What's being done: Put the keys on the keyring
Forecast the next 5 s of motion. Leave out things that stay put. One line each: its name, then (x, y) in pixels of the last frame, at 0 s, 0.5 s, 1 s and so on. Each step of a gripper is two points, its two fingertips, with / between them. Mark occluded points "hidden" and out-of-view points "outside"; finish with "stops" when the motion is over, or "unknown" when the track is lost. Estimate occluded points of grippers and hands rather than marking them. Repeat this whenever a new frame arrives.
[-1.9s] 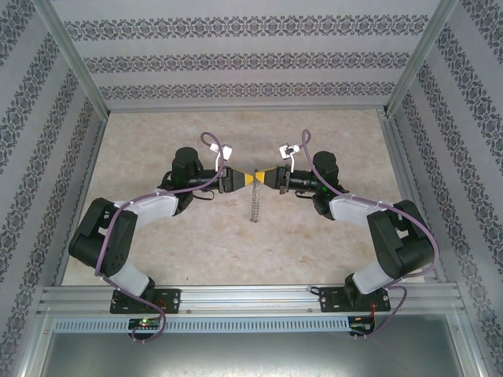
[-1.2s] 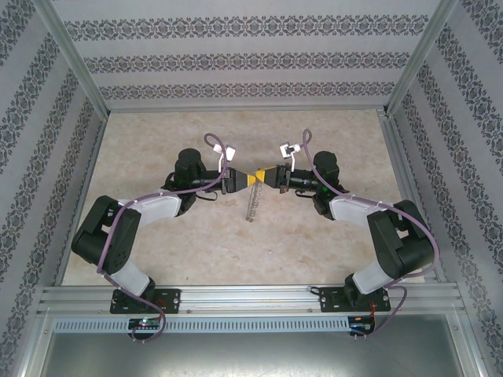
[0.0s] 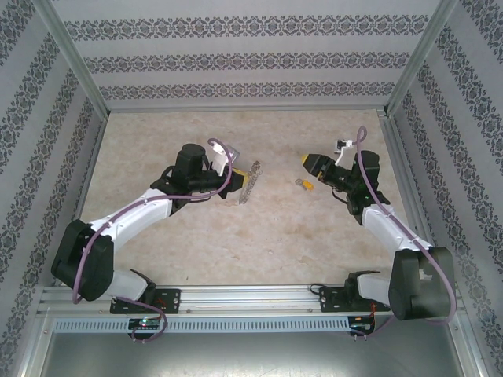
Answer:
key with yellow tag: (304, 185) hidden hidden (304, 186) (301, 192) (299, 198) (297, 202) (295, 202) (293, 199) (293, 192) (287, 198)
robot's right gripper: (302, 158)/(308, 162) (304, 179)/(315, 184) (300, 180)/(311, 183) (292, 178)/(299, 180) (295, 180)/(304, 183) (295, 194)/(302, 195) (296, 199)/(301, 200) (296, 200)/(297, 200) (293, 198)/(293, 198) (293, 186)/(293, 186) (288, 193)/(288, 193)

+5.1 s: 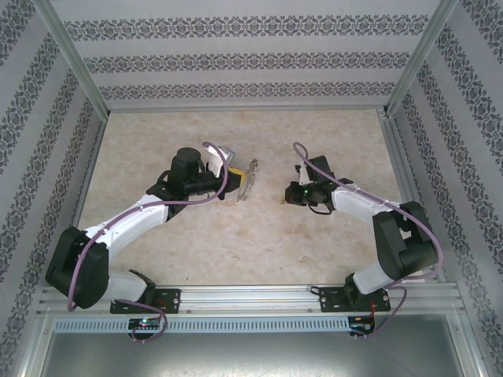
key with yellow tag: (286, 200) hidden hidden hidden hidden hidden (278, 225) (278, 225) (276, 226) stops
robot's right gripper: (287, 196)/(287, 197) (284, 206)/(285, 206) (281, 209)/(284, 208) (279, 209)/(284, 208) (279, 212)/(286, 211) (280, 211)/(281, 211) (282, 207)/(284, 207) (275, 218)/(284, 217) (274, 222)/(283, 222) (272, 221)/(279, 221) (271, 219)/(271, 219)

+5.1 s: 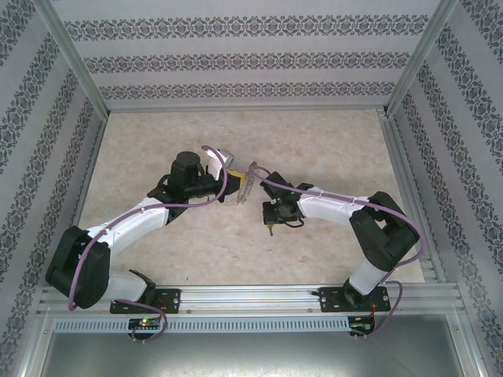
large metal keyring with small rings: (247, 182) (247, 183) (250, 182) (252, 184) (254, 187) (256, 187) (256, 187) (256, 188) stops
key with yellow tag: (272, 226) (276, 204) (272, 188) (266, 185) (261, 185) (260, 186) (260, 186) (261, 185) (263, 183) (266, 182) (271, 182)
robot's left gripper: (244, 179)/(244, 179) (244, 179)/(244, 179) (247, 176)/(247, 176) (252, 180)/(252, 180) (253, 182)/(254, 182) (255, 182)/(255, 182) stops
robot's right gripper: (271, 217)/(272, 217) (275, 196)/(276, 196) (271, 182)/(271, 181) (267, 178)/(267, 178) (260, 179)/(260, 179) (258, 182)/(258, 182) (260, 179)/(260, 179) (260, 179)/(260, 179) (262, 175)/(262, 175) (265, 179)/(265, 179) (272, 178)/(277, 175)

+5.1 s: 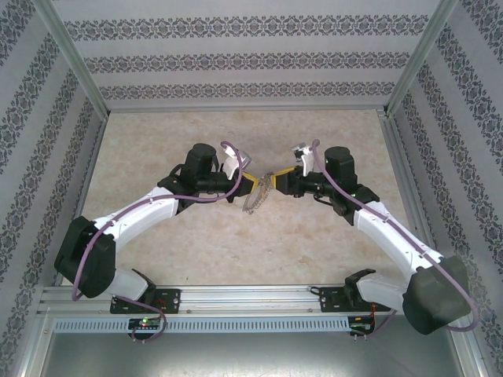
large metal keyring with small rings: (257, 192) (257, 193) (256, 193) (257, 196) (260, 201) (259, 203) (255, 186) (264, 159) (266, 150) (261, 154) (258, 157)
key with yellow tag: (272, 181) (268, 184) (264, 186) (265, 185) (265, 186) (264, 190) (262, 176) (271, 147) (274, 137) (271, 141) (267, 144)
robot's left gripper: (257, 184)/(258, 184) (259, 183)/(259, 184) (259, 183)/(260, 184) (260, 184)/(260, 184) (260, 184)/(261, 184) (260, 184)/(261, 184) (254, 167)/(260, 173) (235, 113)/(249, 125) (243, 107)/(253, 118) (251, 123)/(254, 130) (255, 129)/(256, 136)
robot's right gripper: (271, 179)/(276, 176) (263, 181)/(265, 179) (262, 183)/(265, 180) (263, 181)/(266, 178) (261, 180)/(264, 178) (262, 183)/(263, 182) (262, 170)/(262, 170) (268, 130)/(268, 130) (272, 125)/(272, 125) (268, 130)/(268, 130) (262, 133)/(262, 133)

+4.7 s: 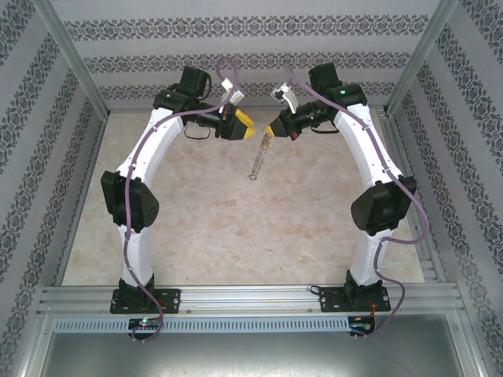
large metal keyring with small rings: (259, 156) (257, 158) (255, 160) (255, 161) (261, 161) (267, 160) (269, 154) (270, 149) (271, 145) (267, 147) (260, 155)
robot's left gripper: (252, 126)/(253, 133) (256, 130)/(257, 136) (258, 133)/(258, 136) (258, 135)/(258, 135) (258, 136)/(258, 136) (264, 134)/(264, 134) (265, 126)/(265, 126) stops
robot's right gripper: (267, 131)/(267, 131) (260, 134)/(260, 134) (259, 134)/(259, 134) (259, 135)/(259, 135) (260, 134)/(262, 132) (270, 130)/(273, 126) (269, 124)/(272, 121) (266, 140)/(269, 137) (274, 130)/(276, 127) (266, 128)/(269, 125) (267, 128)/(267, 128)

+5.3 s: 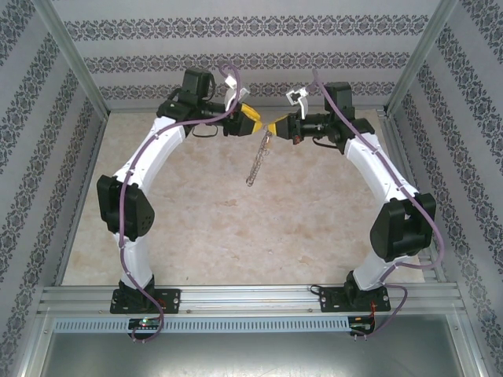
key with yellow tag: (266, 146) (269, 144) (272, 141) (265, 145) (260, 146) (258, 147) (258, 146) (257, 147) (254, 146) (257, 146) (260, 146)
robot's left gripper: (259, 119)/(261, 125) (253, 121)/(255, 129) (253, 129)/(254, 136) (254, 129)/(253, 137) (254, 133)/(253, 139) (252, 136)/(252, 136) (252, 135)/(252, 137) (252, 136)/(252, 136) (255, 135)/(255, 135) stops
robot's right gripper: (270, 127)/(270, 127) (274, 121)/(274, 121) (267, 128)/(267, 128) (260, 132)/(260, 132) (256, 134)/(256, 133) (255, 134)/(255, 134) (254, 134)/(254, 134) (254, 134)/(254, 134) (256, 132)/(259, 126) (270, 136)/(274, 131) (263, 141)/(263, 140)

